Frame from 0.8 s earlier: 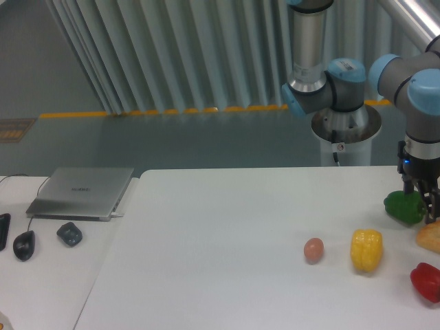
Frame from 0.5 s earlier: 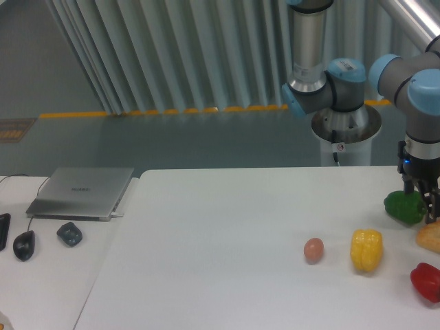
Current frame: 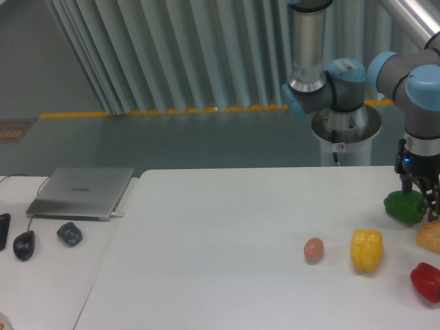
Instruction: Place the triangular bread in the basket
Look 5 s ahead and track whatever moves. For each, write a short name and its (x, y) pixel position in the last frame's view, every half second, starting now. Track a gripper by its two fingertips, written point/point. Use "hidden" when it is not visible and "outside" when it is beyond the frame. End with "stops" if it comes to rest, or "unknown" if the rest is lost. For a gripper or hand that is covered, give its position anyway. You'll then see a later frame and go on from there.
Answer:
gripper: (430, 216)/(406, 191) outside/(407, 199) outside/(408, 207) outside/(426, 208) outside outside outside outside outside outside outside

